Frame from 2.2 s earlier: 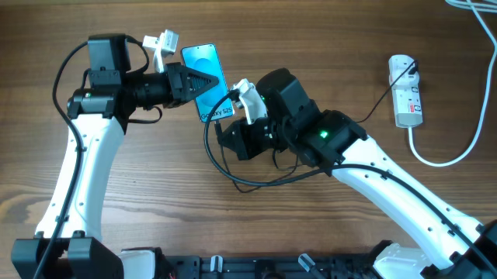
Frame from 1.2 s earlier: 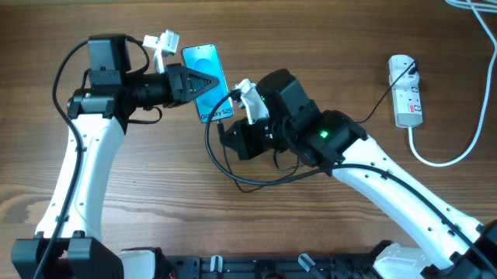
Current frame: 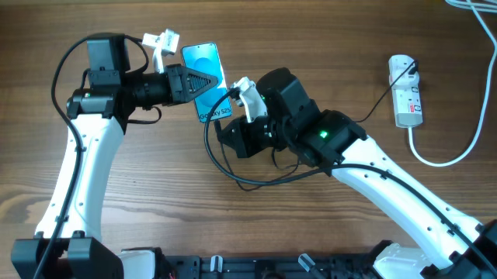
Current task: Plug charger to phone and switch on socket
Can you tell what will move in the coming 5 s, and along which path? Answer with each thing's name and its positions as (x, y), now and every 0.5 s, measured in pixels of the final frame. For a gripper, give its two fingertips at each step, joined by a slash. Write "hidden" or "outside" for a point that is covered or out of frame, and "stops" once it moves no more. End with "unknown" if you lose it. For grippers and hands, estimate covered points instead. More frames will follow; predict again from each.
blue-screen Galaxy phone: (207, 82) (207, 84) (207, 83) (210, 87) (213, 89) (215, 91) (218, 92) (216, 89) (214, 86) (211, 83) (210, 81)
black charger cable plug: (217, 126) (217, 128) (217, 129) (218, 132) (220, 134) (223, 135) (226, 136) (227, 131) (226, 128) (224, 126) (222, 125)
robot's left gripper: (215, 81)/(215, 81) (215, 82)/(215, 82) (218, 83)/(218, 83) (217, 83)/(217, 83) (226, 94)/(226, 94) (226, 90)/(226, 90) (226, 90)/(226, 90) (224, 87)/(224, 86) (222, 84)/(222, 84) stops
robot's right gripper: (220, 137)/(220, 136) (219, 137)/(219, 137) (219, 136)/(219, 136) (217, 135)/(218, 135) (220, 147)/(243, 138) (218, 155)/(235, 147) (219, 153)/(233, 147) (220, 147)/(226, 145) (221, 144)/(221, 144) (217, 141)/(218, 141) (217, 140)/(217, 140)

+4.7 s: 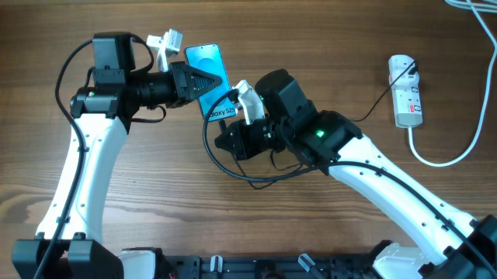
blue-screen Galaxy phone: (210, 82) (210, 81) (217, 88) (224, 88) (236, 87) (238, 87) (250, 91) (262, 101) (260, 114) (259, 127) (259, 129)
black charger cable plug: (223, 126) (222, 124) (227, 132) (231, 136) (239, 137) (241, 137) (251, 138) (261, 143) (260, 151) (258, 160) (258, 161)
robot's left gripper: (219, 82)/(220, 82) (220, 81)/(220, 80) (224, 86)/(224, 86) (235, 84)/(235, 84) (248, 88)/(248, 88) (248, 89)/(248, 90) (236, 80)/(251, 82) (172, 100)/(208, 90) (168, 100)/(204, 89) stops
robot's right gripper: (217, 141)/(218, 141) (216, 140)/(216, 139) (203, 143)/(230, 129) (238, 116)/(254, 106) (242, 116)/(244, 109) (243, 111)/(244, 111) (254, 113)/(254, 113) (266, 126)/(267, 126) (262, 139)/(263, 139) (259, 140)/(270, 141) (263, 139)/(277, 141)

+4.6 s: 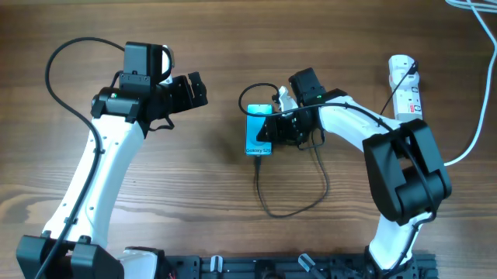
robot's right gripper: (258, 139)/(271, 141) (263, 139)/(278, 141) (271, 139)/(288, 141) (319, 137)/(357, 134) (363, 79)/(405, 93) (439, 84)/(473, 112) (415, 98)/(445, 124) (449, 94)/(473, 126) (434, 105)/(456, 134) (431, 107)/(453, 136) (426, 102)/(446, 132)

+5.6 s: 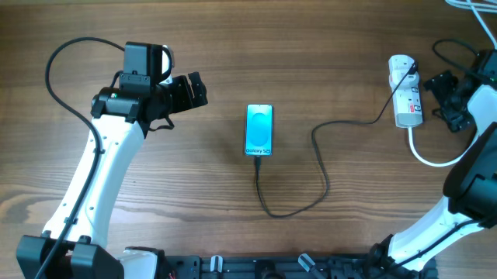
robot's left gripper: (168, 100)/(204, 89) (168, 100)/(204, 89) (168, 100)/(204, 89) (168, 100)/(204, 89) (168, 100)/(204, 89) (168, 100)/(204, 89) (168, 100)/(204, 89) (171, 89)/(207, 81) (174, 133)/(207, 127) (171, 151)/(204, 147) (170, 165)/(202, 163)
robot's right gripper: (429, 88)/(447, 118) (417, 88)/(436, 116) (417, 91)/(438, 119) (419, 94)/(443, 121) (416, 100)/(445, 123) (425, 83)/(453, 106) stops

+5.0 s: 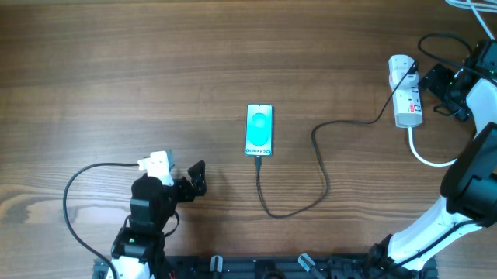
robot's left gripper: (170, 165)/(202, 163) (151, 156)/(185, 153) (136, 146)/(178, 149) stops
robot's right gripper: (425, 83)/(453, 106) (425, 83)/(453, 106) (425, 83)/(453, 106) (425, 83)/(453, 106) (426, 82)/(454, 105) (483, 34)/outside (403, 54)/(444, 70) (346, 118)/(383, 118) (340, 145)/(374, 145) (337, 161)/(371, 160) (339, 159)/(375, 156)

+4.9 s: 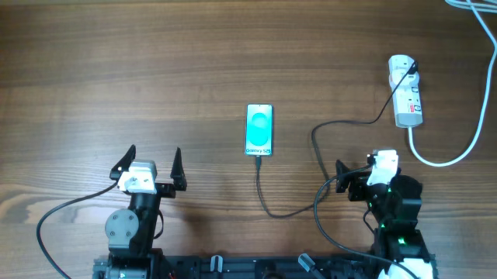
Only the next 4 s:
robot's right gripper: (338, 162)/(373, 160) (345, 149)/(383, 144) (350, 146)/(392, 139) stops

